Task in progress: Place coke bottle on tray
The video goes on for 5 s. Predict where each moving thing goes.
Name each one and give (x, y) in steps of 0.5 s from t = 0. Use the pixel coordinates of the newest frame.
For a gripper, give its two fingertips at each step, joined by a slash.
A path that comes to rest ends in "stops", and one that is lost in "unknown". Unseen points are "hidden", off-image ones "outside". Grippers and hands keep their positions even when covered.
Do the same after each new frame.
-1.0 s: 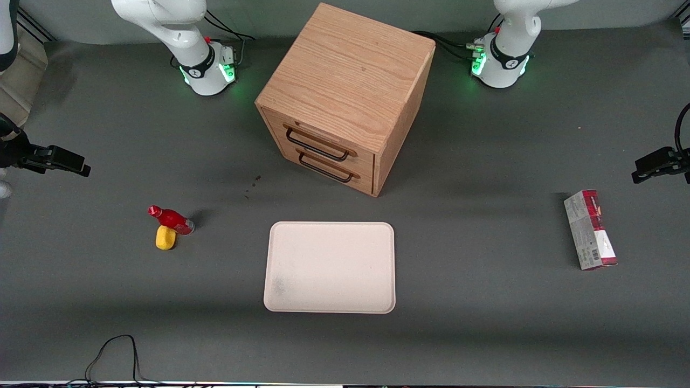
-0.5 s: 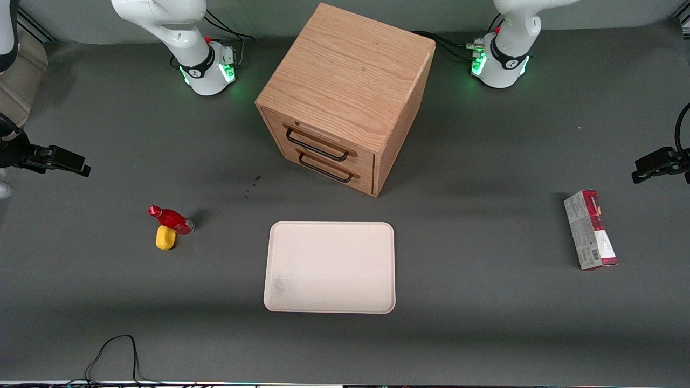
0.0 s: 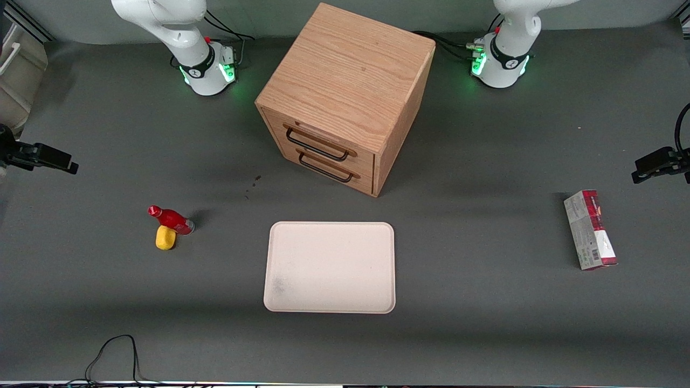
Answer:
red coke bottle: (174, 221) (174, 221) (174, 221) (174, 221) (174, 221) (174, 221) (174, 221) (174, 221) (155, 216) (112, 189) (100, 180)
gripper: (37, 167)/(77, 170) (53, 146)/(91, 148) (80, 164)/(117, 163) (107, 193)/(141, 191) (133, 209)/(164, 207) (141, 210)/(171, 208) (146, 213)/(171, 211) (154, 214)/(164, 213) (137, 212)/(148, 211) (82, 181)/(95, 179) (56, 164)/(71, 161)

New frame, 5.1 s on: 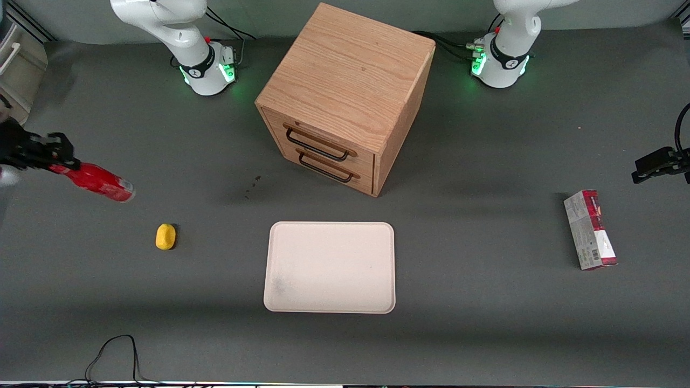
red coke bottle: (99, 180) (182, 243) (248, 249) (261, 258) (279, 273) (282, 278) stops
gripper: (67, 171)/(82, 168) (157, 237)/(171, 232) (231, 237)/(244, 231) (243, 248)/(256, 242) (266, 271)/(277, 266) (269, 275)/(280, 270) (255, 277)/(282, 264) (195, 225)/(235, 212) (104, 196)/(149, 190) (60, 168)/(103, 166) (51, 166)/(93, 166)

